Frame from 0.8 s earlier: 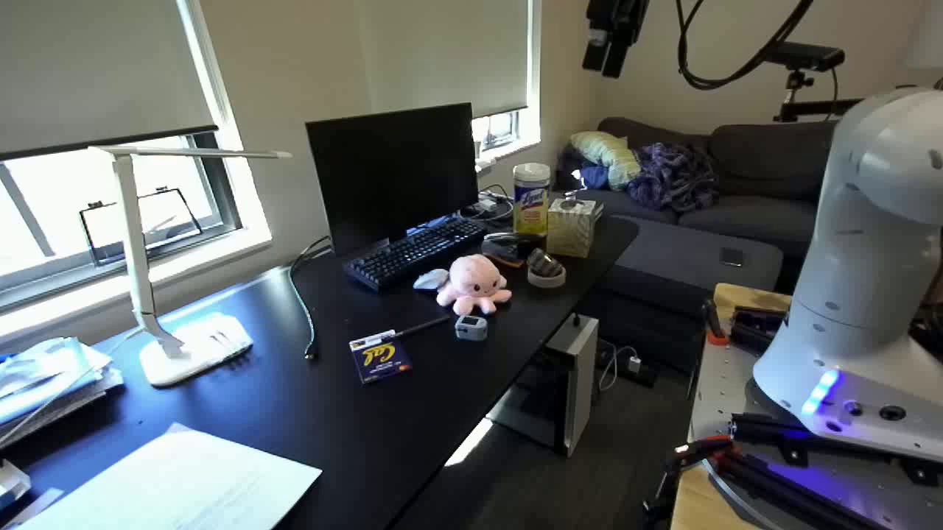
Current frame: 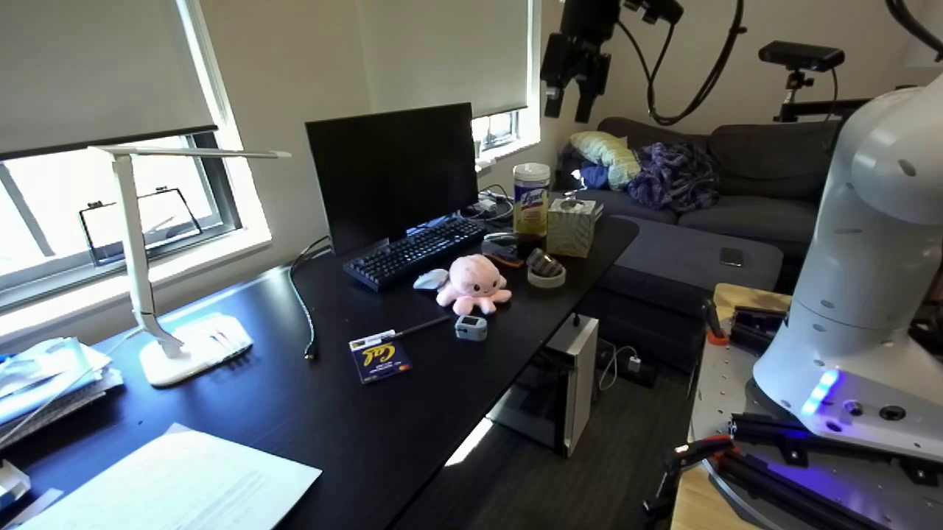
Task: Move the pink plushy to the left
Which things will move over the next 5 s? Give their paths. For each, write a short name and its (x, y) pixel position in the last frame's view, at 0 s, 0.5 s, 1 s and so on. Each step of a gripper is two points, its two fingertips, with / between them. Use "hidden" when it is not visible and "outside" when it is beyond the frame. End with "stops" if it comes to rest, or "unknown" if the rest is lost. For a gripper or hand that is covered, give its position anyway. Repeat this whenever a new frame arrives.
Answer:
pink octopus plushy: (474, 284) (474, 284) (474, 284) (474, 284) (474, 284) (474, 285) (478, 286) (465, 271) (421, 225) (401, 209) (348, 220)
gripper: (581, 123)/(552, 118) (556, 163)/(527, 167) (545, 167)/(516, 170) (508, 212)/(480, 220) (496, 236)/(474, 253) (486, 258)/(466, 275) (490, 267)/(477, 277) (482, 262)/(478, 264) (428, 196)/(425, 197) (420, 191)/(417, 192) (359, 192)/(356, 193)

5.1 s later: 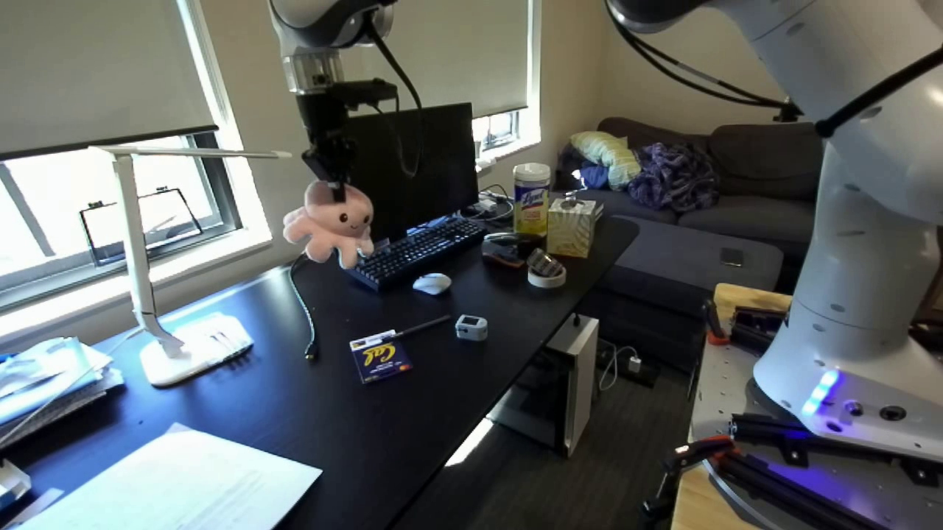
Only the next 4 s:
pink octopus plushy: (332, 224) (303, 235) (277, 249) (262, 286) (253, 317) (258, 330) (267, 334) stops
gripper: (346, 199)/(343, 200) (328, 205)/(325, 207) (290, 227)/(287, 229) (273, 265)/(270, 267) (271, 294)/(270, 297) (273, 303)/(271, 309) (268, 284)/(260, 308) (258, 241)/(245, 276) (291, 199)/(278, 229)

